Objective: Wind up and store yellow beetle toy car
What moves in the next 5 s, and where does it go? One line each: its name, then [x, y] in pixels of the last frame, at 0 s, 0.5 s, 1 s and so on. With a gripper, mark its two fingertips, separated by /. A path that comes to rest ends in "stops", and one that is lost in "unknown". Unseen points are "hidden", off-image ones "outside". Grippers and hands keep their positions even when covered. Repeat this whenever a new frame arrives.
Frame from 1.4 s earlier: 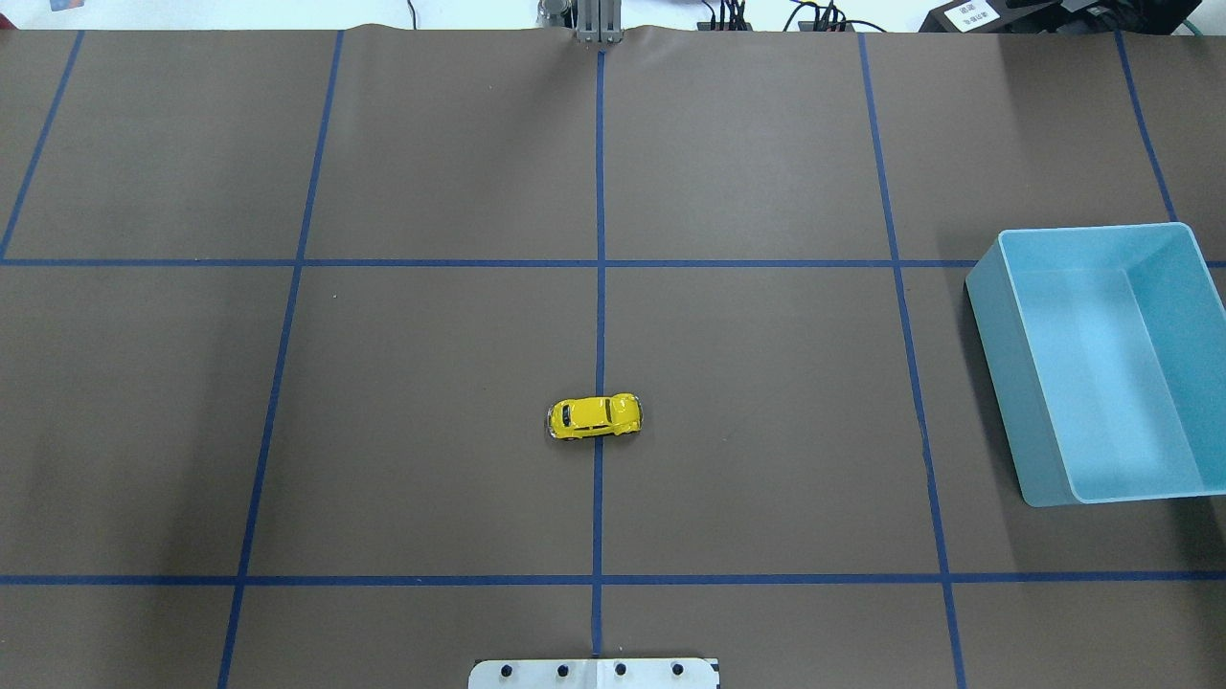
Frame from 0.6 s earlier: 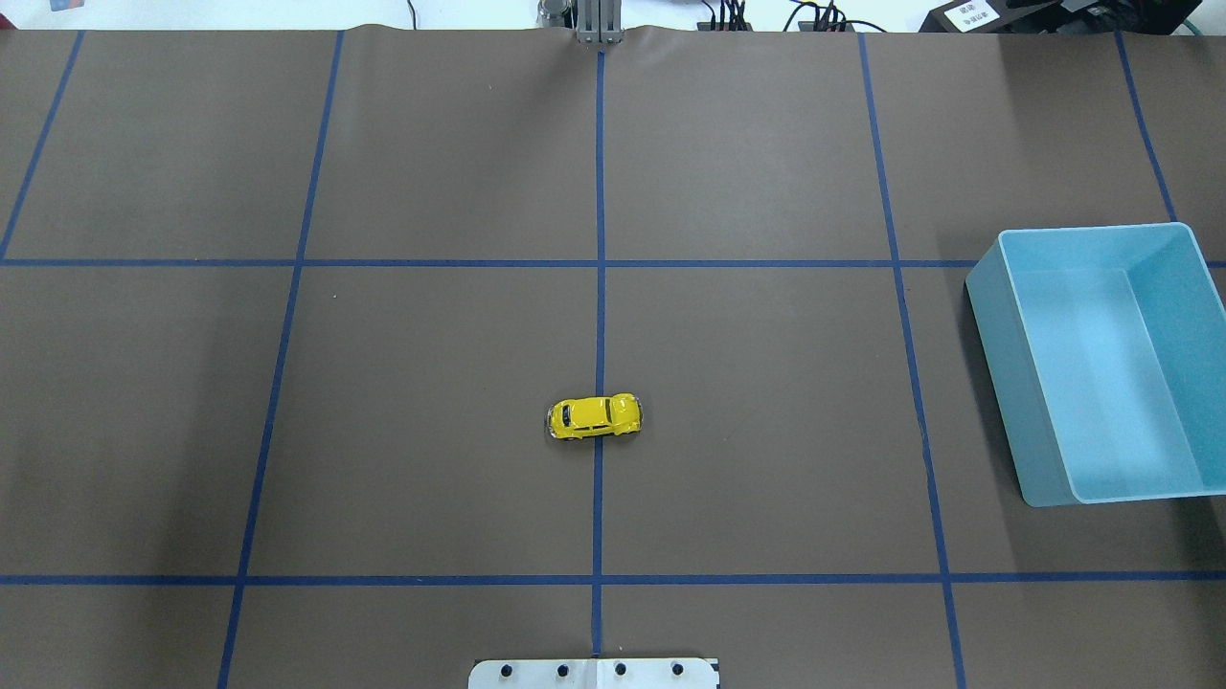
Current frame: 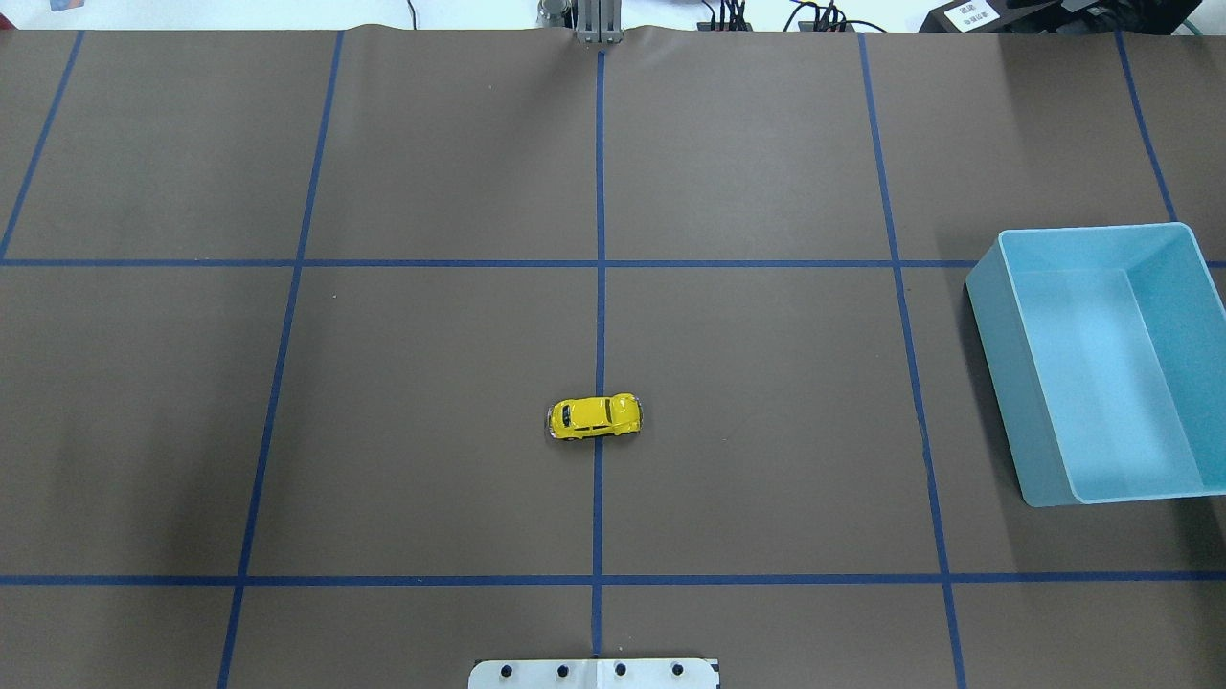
robot's left gripper: outside outside [33, 217]/[107, 179] [124, 241]/[196, 194] [243, 298]/[309, 240] [275, 326]/[338, 262] [297, 375]/[355, 312] [353, 413]/[397, 342] [438, 426]/[469, 352] [507, 414]/[529, 342] [547, 425]/[562, 354]

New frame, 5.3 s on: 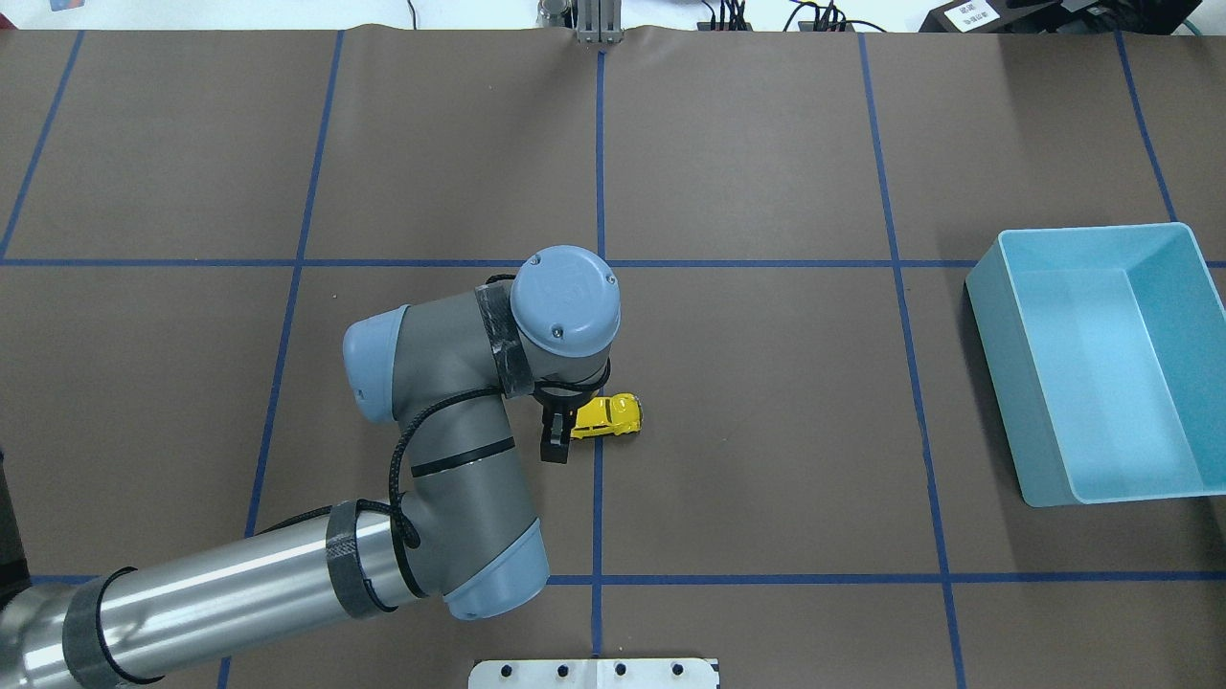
yellow beetle toy car: [594, 415] [594, 415] [594, 415] [594, 416] [595, 419] [593, 421] [589, 421] [579, 421] [574, 421] [570, 418] [563, 417]
robot's left gripper: [559, 440]/[570, 369] [574, 450]/[580, 379] [580, 452]/[586, 382] [583, 453]/[588, 390] [585, 439]/[587, 403] [582, 437]/[585, 403] [578, 436]/[581, 403] [568, 437]/[571, 404] [562, 437]/[566, 404] [558, 432]/[563, 399] [549, 433]/[553, 400]

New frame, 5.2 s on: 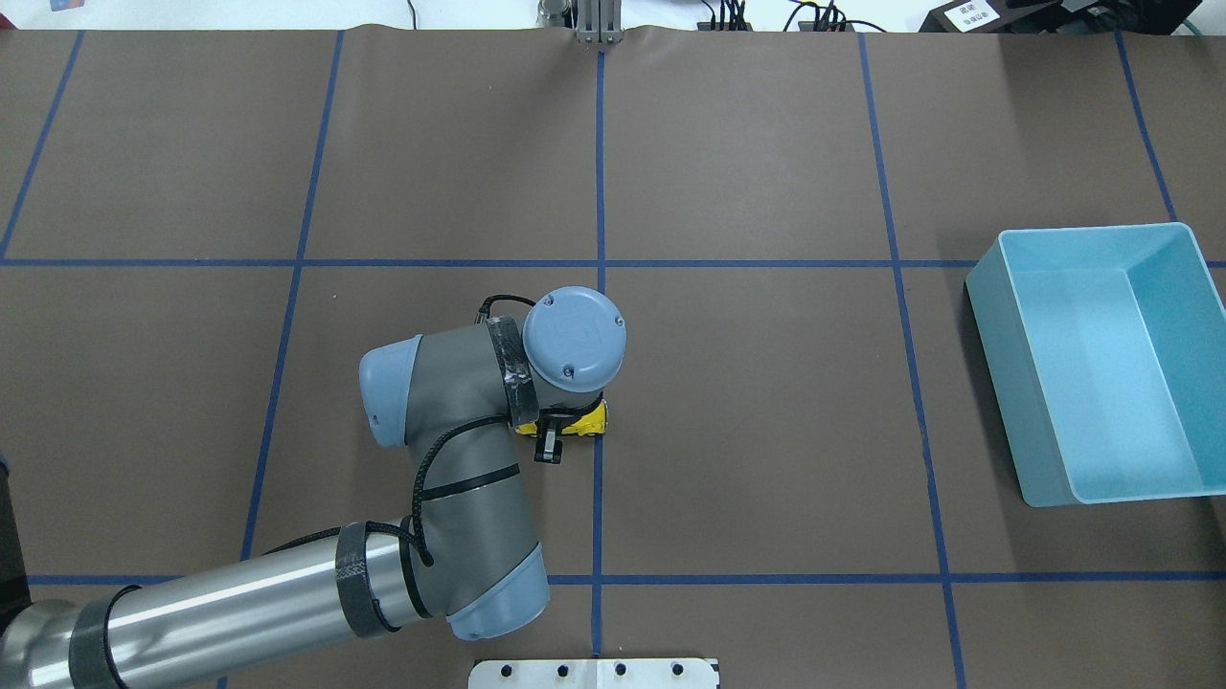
yellow beetle toy car: [561, 417] [553, 417] [548, 415] [541, 410] [534, 409] [541, 409] [662, 418] [869, 435] [943, 441] [960, 442] [960, 442]
robot's left gripper: [547, 432]/[552, 399] [539, 433]/[544, 400] [534, 430]/[540, 397] [527, 425]/[532, 392] [517, 423]/[524, 391] [513, 422]/[522, 384] [505, 424]/[525, 354] [476, 415]/[509, 348] [438, 377]/[487, 321] [382, 337]/[446, 294] [318, 303]/[391, 274]

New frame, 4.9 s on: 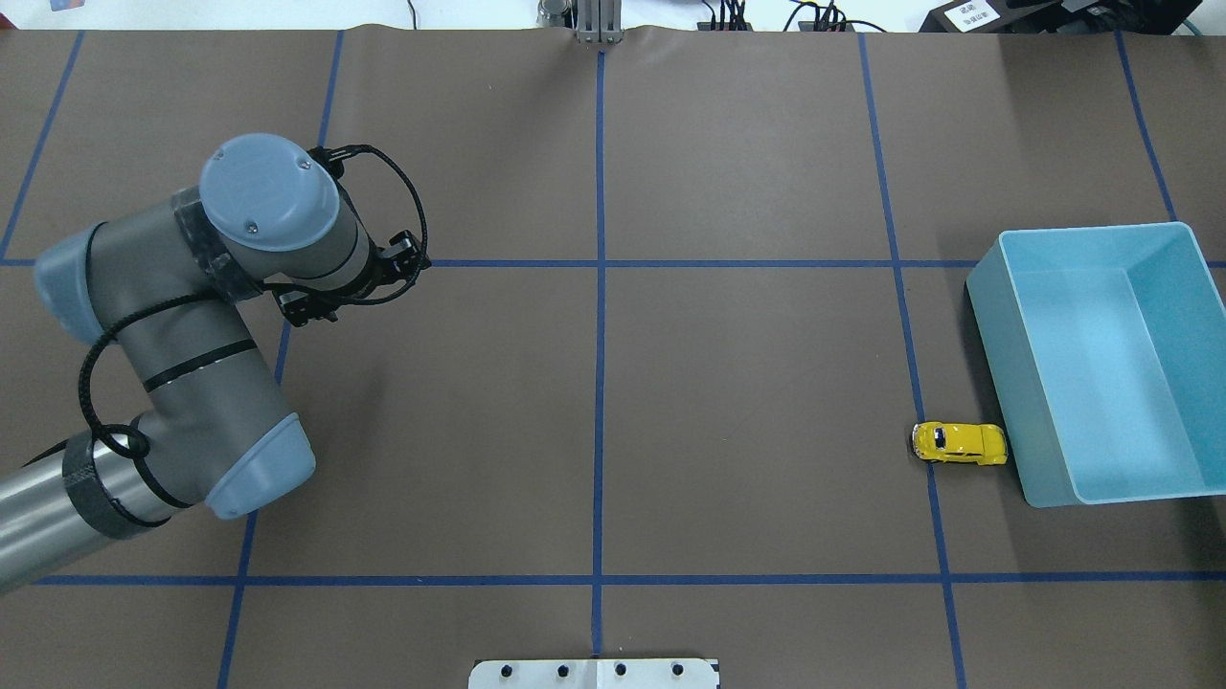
robot's left gripper: [335, 313]/[406, 281] [245, 280]/[323, 261] [128, 243]/[210, 238] outside/[67, 239] outside outside outside outside outside outside outside
robot's right gripper: outside outside outside [1183, 250]/outside [1100, 246]/[1165, 307] [1033, 274]/[1082, 345] [977, 320]/[1013, 394] [936, 368]/[964, 440] [955, 399]/[981, 468] [976, 411]/[1001, 480] [963, 412]/[987, 482]

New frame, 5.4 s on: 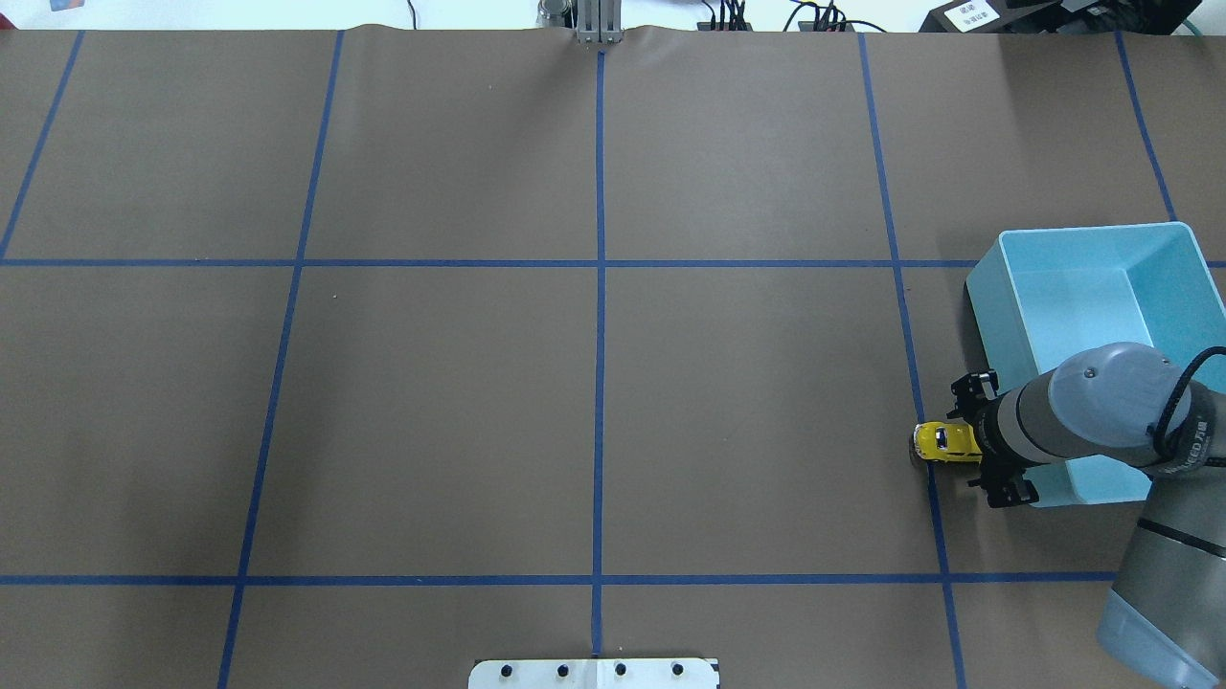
yellow beetle toy car: [960, 442] [954, 447] [933, 425] [960, 399] [1041, 382] [1123, 364] [1150, 396] [1141, 403] [1129, 409] stops
robot's right gripper: [956, 418]/[978, 482] [955, 434]/[966, 468] [925, 415]/[937, 451] [934, 362]/[949, 401] [1017, 315]/[1040, 352] [1113, 350]/[1136, 386] [1143, 385]/[1160, 418] [1138, 388]/[1153, 423] [1123, 371]/[1151, 436] [1095, 339]/[1131, 411] [1145, 333]/[1206, 386]

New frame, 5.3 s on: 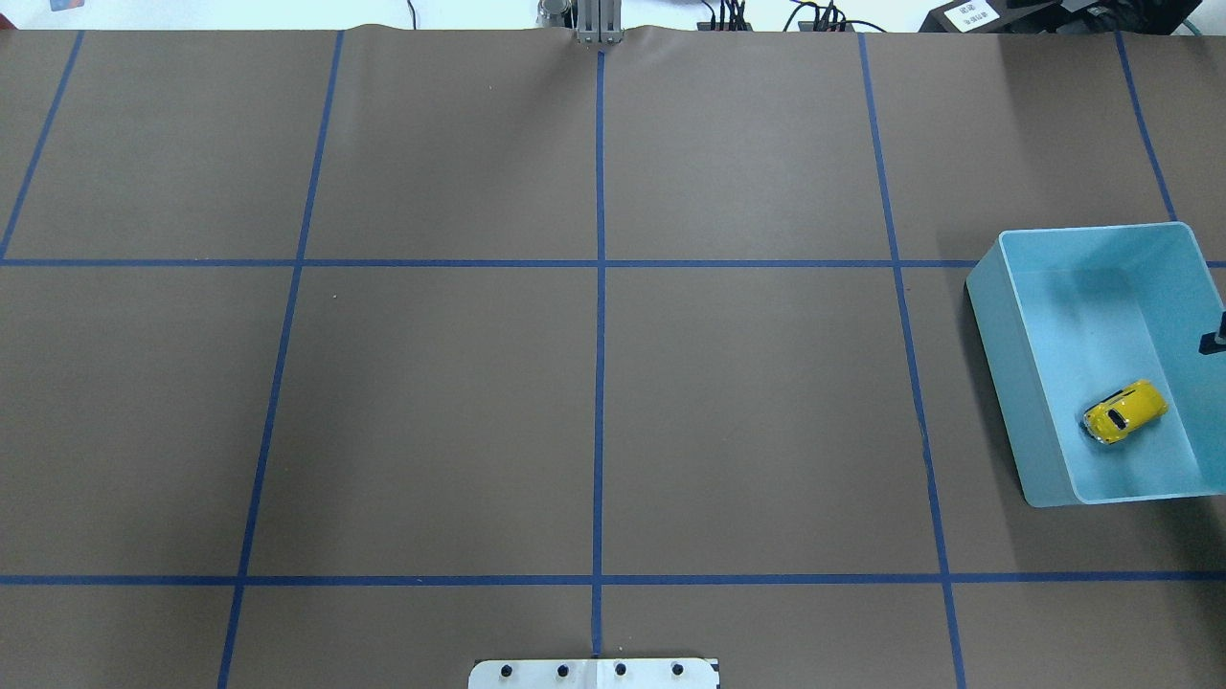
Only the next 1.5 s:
robot's right gripper: [1205, 347]/outside outside outside outside

